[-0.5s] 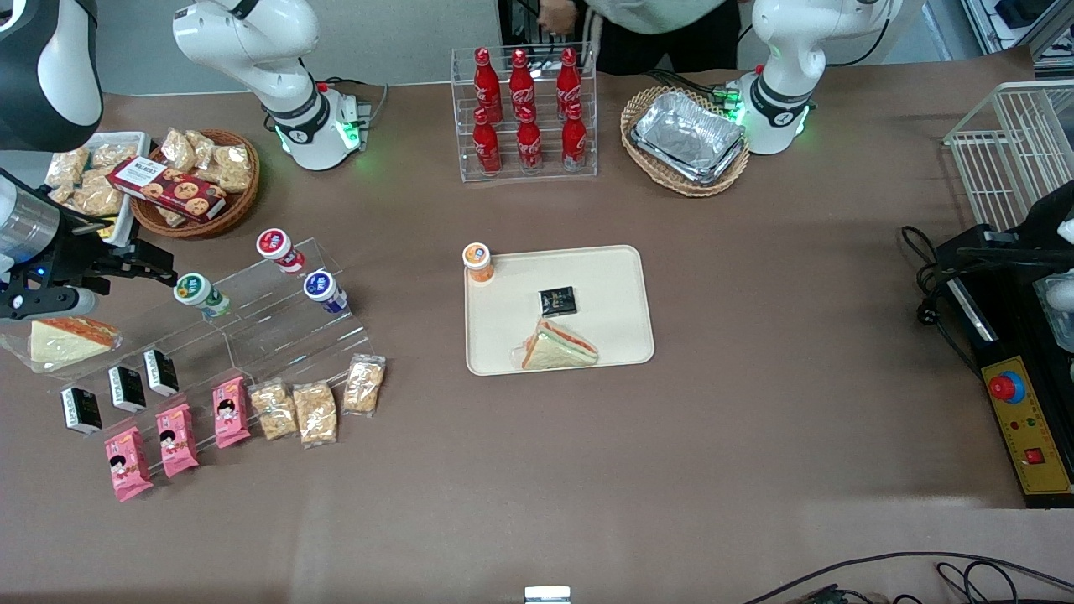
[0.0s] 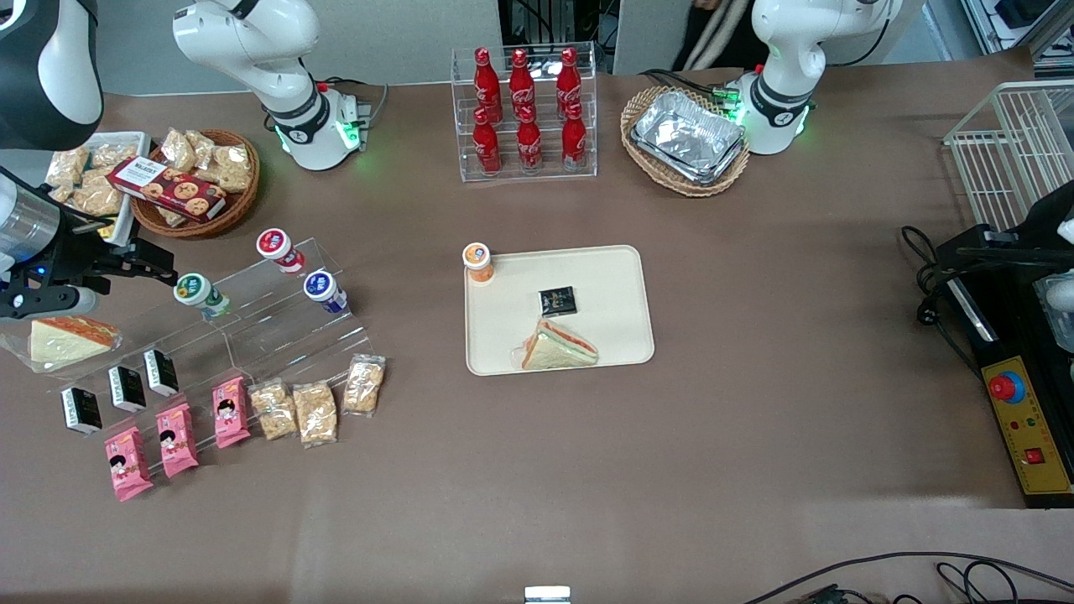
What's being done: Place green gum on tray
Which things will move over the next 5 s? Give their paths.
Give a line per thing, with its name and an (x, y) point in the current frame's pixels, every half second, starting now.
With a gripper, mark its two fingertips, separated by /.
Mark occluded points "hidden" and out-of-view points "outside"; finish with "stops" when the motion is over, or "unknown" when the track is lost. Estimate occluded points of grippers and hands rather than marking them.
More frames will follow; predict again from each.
green gum bottle: (200, 295) (200, 295) (200, 295) (200, 295) (200, 295) (200, 295) (200, 295) (200, 295) (200, 295) (197, 292) (184, 279)
gripper: (113, 288)/(175, 280) (106, 283)/(168, 274) (92, 216)/(150, 204) (110, 191)/(165, 179) (132, 229)/(185, 218) (161, 274)/(211, 264) (173, 284)/(222, 275) (181, 297)/(229, 288) (186, 296)/(220, 290) (188, 295)/(217, 290) (168, 280)/(198, 275)

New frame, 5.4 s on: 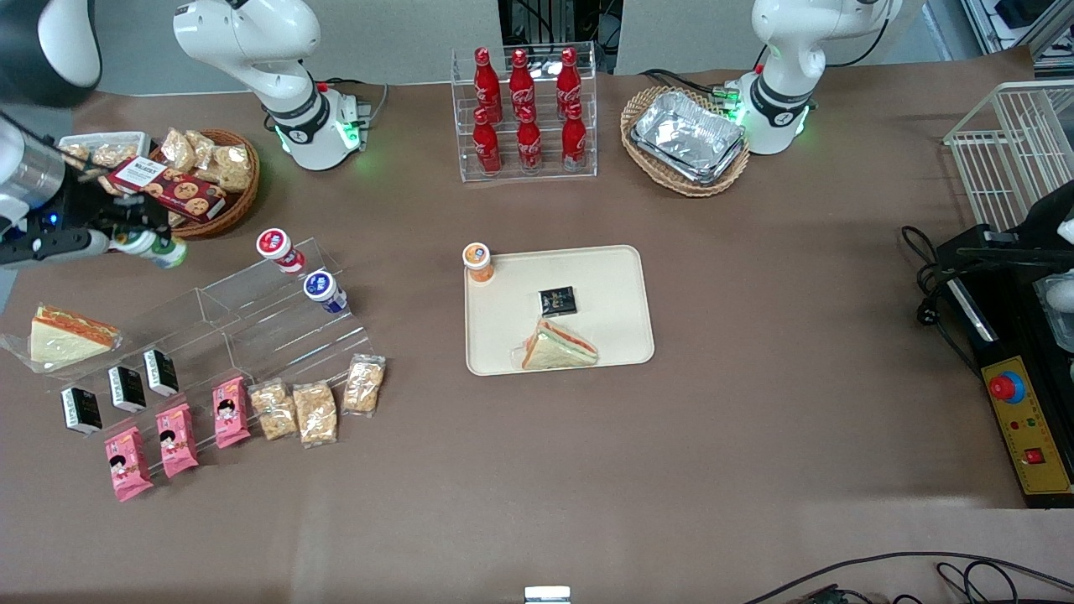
green gum bottle: (151, 245) (302, 205) hidden hidden hidden hidden hidden hidden hidden (508, 277) (508, 277)
gripper: (137, 240)/(171, 233) (291, 194)/(326, 193) (439, 196)/(471, 198) (485, 230)/(514, 234) (502, 249)/(528, 254) (501, 271)/(526, 276) (492, 272)/(531, 279) (487, 270)/(531, 278) (408, 245)/(463, 253) (181, 302)/(241, 299) (125, 291)/(187, 284)

